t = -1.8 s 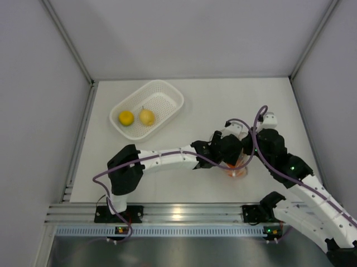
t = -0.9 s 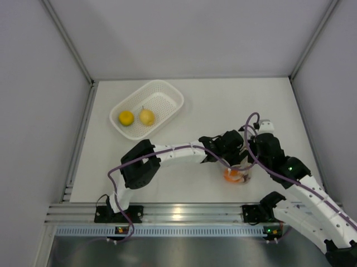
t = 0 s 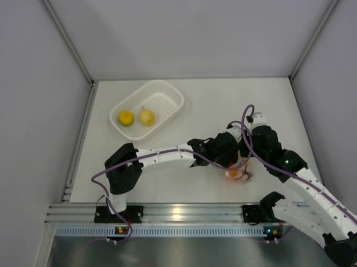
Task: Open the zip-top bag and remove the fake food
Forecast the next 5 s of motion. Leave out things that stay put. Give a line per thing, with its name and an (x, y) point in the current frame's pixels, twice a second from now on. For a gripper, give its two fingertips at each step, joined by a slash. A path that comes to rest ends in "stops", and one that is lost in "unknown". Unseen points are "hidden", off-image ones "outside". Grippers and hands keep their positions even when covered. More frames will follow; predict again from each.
clear zip-top bag: (237, 160) (234, 156) (230, 154) (229, 154) (228, 153) (227, 151) (225, 149) (228, 149) (231, 151) stops
dark green avocado: hidden hidden hidden hidden (159, 102) (157, 101) (150, 102) (147, 102) (150, 103) stops
red apple: hidden (228, 156) (223, 154) (223, 154) (223, 154) (221, 151) (220, 149) (220, 149) (223, 152) (224, 151) (224, 145)
round orange fruit: (234, 172) (236, 169) (234, 169) (234, 169) (234, 168) (233, 166) (231, 164) stops
bunch of dark red grapes: (244, 169) (245, 166) (242, 161) (242, 161) (242, 161) (240, 158) (238, 156) (238, 156) (240, 160) stops
lumpy golden-brown food piece: (243, 160) (243, 157) (243, 156) (243, 156) (243, 156) (241, 153) (240, 152) (240, 152) (241, 154) stops
robot's left gripper: (222, 153)/(230, 160) (217, 149)/(227, 155) (202, 128)/(214, 132) (155, 99)/(165, 97) (154, 94)/(163, 92) (150, 94)/(165, 90) (184, 109)/(200, 110) (214, 135)/(222, 138) (216, 142)/(228, 147) (213, 143)/(229, 149) (216, 144)/(230, 149)
robot's right gripper: (238, 144)/(238, 144) (235, 140)/(236, 140) (233, 137)/(233, 137) (233, 137)/(233, 137) (232, 137)/(233, 137) (229, 134)/(229, 134) (227, 131)/(228, 131) (228, 131)/(228, 131) (230, 135)/(230, 135) (234, 139)/(234, 139) (235, 142)/(235, 142)

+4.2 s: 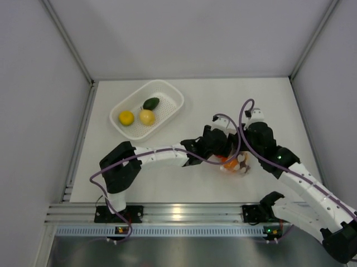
clear zip-top bag: (232, 152) (232, 152) (232, 152) (232, 152) (230, 151) (229, 149) (228, 149) (228, 148) (226, 146) (225, 147) (230, 152)
red apple: (224, 154) (224, 148) (224, 143) (224, 137) (201, 128) (162, 118) (137, 116) (140, 124) (141, 129) stops
bunch of dark red grapes: (241, 162) (241, 162) (242, 162) (242, 162) (241, 161) (241, 160) (240, 160) (240, 159) (238, 157) (235, 154) (237, 156)
robot's left gripper: (215, 141)/(229, 147) (213, 144)/(230, 150) (217, 144)/(231, 148) (216, 137)/(231, 142) (198, 125)/(215, 129) (145, 104)/(160, 100) (127, 117)/(141, 112) (129, 124)/(147, 119) (157, 117)/(176, 116) (202, 131)/(218, 136) (218, 147)/(229, 150)
robot's right gripper: (231, 138)/(232, 138) (235, 142)/(236, 142) (235, 142)/(235, 142) (233, 138)/(233, 138) (232, 136)/(232, 136) (232, 135)/(233, 135) (232, 134)/(232, 134) (230, 135)/(231, 135) (228, 133)/(229, 133) (226, 133)/(226, 133) (228, 136)/(228, 136)

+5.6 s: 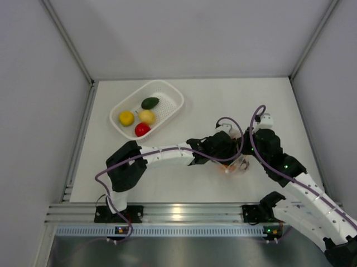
clear zip-top bag: (233, 153) (234, 153) (234, 154) (231, 155) (228, 155) (225, 155) (225, 155) (225, 154) (224, 153) (225, 152) (229, 151)
round orange fruit: (228, 164) (231, 163) (231, 158) (228, 151) (216, 139) (192, 125) hidden (165, 107) (167, 105) (165, 107) (161, 111)
bunch of dark red grapes: (239, 158) (241, 159) (240, 159) (236, 160) (233, 158) (230, 156) (230, 156) (229, 156) (228, 153) (229, 152) (231, 153)
robot's left gripper: (220, 158)/(234, 161) (221, 161)/(238, 165) (221, 162)/(236, 165) (218, 154)/(234, 158) (214, 146)/(230, 150) (179, 124)/(197, 124) (150, 103)/(165, 98) (155, 104)/(171, 100) (156, 97)/(173, 93) (192, 115)/(212, 117) (215, 136)/(226, 139)
robot's right gripper: (238, 139)/(238, 139) (243, 144)/(243, 144) (242, 145)/(243, 145) (238, 146)/(239, 146) (236, 146)/(236, 146) (236, 146)/(237, 146) (236, 145)/(237, 145) (236, 145)/(236, 145) (234, 141)/(234, 141) (234, 139)/(235, 139) (236, 138)/(237, 138)

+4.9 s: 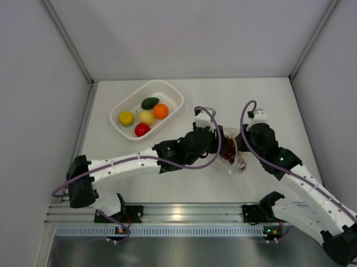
clear zip-top bag: (228, 151) (231, 150) (232, 152) (233, 152) (232, 152) (231, 152) (226, 147) (222, 147) (224, 145) (223, 142) (220, 143)
bunch of dark red grapes: (231, 152) (235, 155) (236, 157) (236, 157) (235, 157) (233, 157) (230, 150) (222, 149) (223, 150) (221, 144) (210, 132)
lumpy golden-brown food piece: (237, 149) (237, 145) (239, 146) hidden hidden (237, 150) (231, 150) (228, 148) (227, 148) (225, 146) (222, 145)
robot's left gripper: (213, 136)/(226, 139) (225, 145)/(232, 146) (230, 148)/(241, 150) (226, 150)/(243, 152) (234, 153)/(240, 154) (229, 155)/(231, 155) (225, 150)/(227, 150) (219, 146)/(221, 146) (224, 150)/(226, 151) (217, 145)/(219, 145) (212, 133)/(214, 133)
robot's right gripper: (236, 138)/(236, 138) (239, 136)/(240, 136) (245, 139)/(245, 139) (248, 141)/(249, 141) (248, 143)/(248, 143) (246, 142)/(246, 143) (241, 138)/(241, 138) (238, 139)/(239, 139) (237, 130)/(238, 130) (236, 128)/(237, 128) (233, 133)/(233, 133)

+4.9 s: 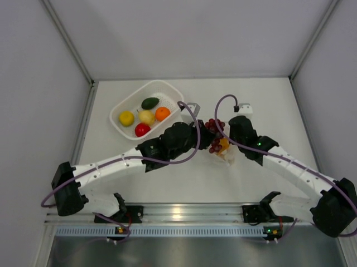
clear zip-top bag: (220, 144) (219, 143) (219, 142) (220, 143) (221, 144) (220, 144) (221, 144) (224, 146) (227, 149) (233, 151) (235, 152)
dark green avocado: (150, 103) hidden (150, 103) (149, 104) (144, 108) stops
bunch of dark red grapes: (215, 135) (174, 109) (152, 90) (158, 91) (165, 98) stops
lumpy golden-brown food piece: (222, 145) (220, 144) (221, 143) (222, 144) (221, 144) (220, 145) (220, 145) (223, 149) (228, 154) (235, 157) (236, 157)
robot's left gripper: (213, 134)/(215, 135) (183, 113)/(185, 113) (149, 86)/(151, 85) (153, 90)/(160, 86) (153, 85)/(169, 77) (187, 107)/(206, 107) (212, 134)/(217, 135) (226, 142)/(227, 142) (231, 147)/(237, 148) (225, 154)/(241, 156) (229, 154)/(245, 156)
robot's right gripper: (233, 133)/(234, 133) (234, 133)/(235, 133) (236, 131)/(236, 131) (237, 131)/(237, 131) (233, 128)/(234, 128) (228, 127)/(229, 127) (228, 129)/(228, 129) (230, 133)/(230, 133) (239, 139)/(239, 139) (245, 145)/(246, 145) (248, 150)/(249, 150)

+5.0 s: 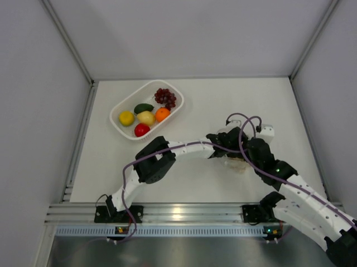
clear zip-top bag: (234, 152) (239, 155) (223, 155) (207, 155) (210, 155) (216, 155) (220, 156) (223, 157) (222, 157) (216, 156) (216, 156)
lumpy golden-brown food piece: (236, 157) (242, 157) (226, 154) (212, 152) (215, 152) (221, 152) (224, 154) (226, 156) (224, 157) (216, 158) (211, 160)
robot's left gripper: (229, 154)/(245, 156) (239, 159)/(250, 159) (231, 160)/(243, 159) (196, 155)/(212, 156) (199, 151)/(216, 152) (206, 152)/(223, 154) (215, 153)/(229, 155) (223, 157)/(232, 158) (215, 155)/(229, 157) (206, 153)/(220, 154) (212, 146)/(227, 148)
robot's right gripper: (248, 149)/(248, 150) (250, 154)/(250, 154) (242, 150)/(243, 151) (214, 145)/(215, 145) (218, 147)/(219, 147) (226, 153)/(227, 153) (229, 152)/(230, 152) (231, 157)/(232, 157) (229, 157)/(229, 157) (232, 151)/(233, 151) (233, 156)/(234, 156)

